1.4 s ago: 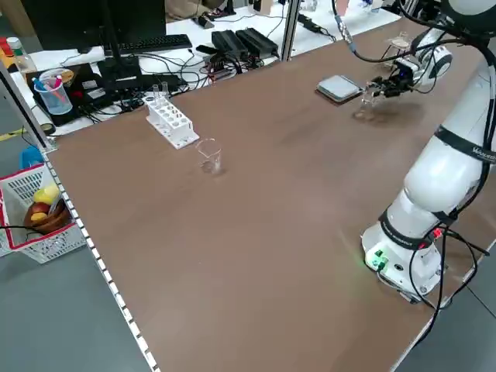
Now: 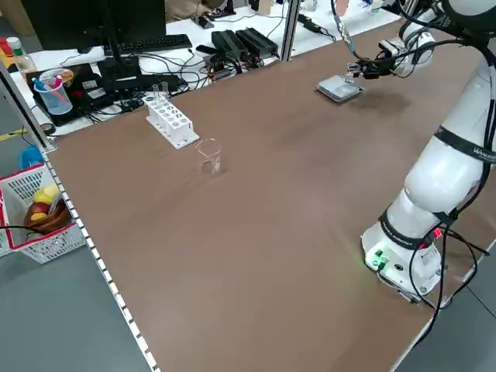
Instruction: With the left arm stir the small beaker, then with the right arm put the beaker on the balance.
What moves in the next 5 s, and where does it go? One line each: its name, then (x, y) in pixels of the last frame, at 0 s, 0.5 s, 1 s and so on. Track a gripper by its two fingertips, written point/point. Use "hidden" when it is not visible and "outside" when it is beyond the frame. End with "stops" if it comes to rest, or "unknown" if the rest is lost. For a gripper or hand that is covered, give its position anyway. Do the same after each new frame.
black robot gripper: (347, 66)/(354, 75) (345, 67)/(352, 77) (343, 69)/(350, 79) (343, 69)/(350, 79) (347, 63)/(354, 73) (352, 58)/(359, 67) (358, 45)/(365, 54) (365, 32)/(372, 39) (370, 23)/(377, 29) outside outside

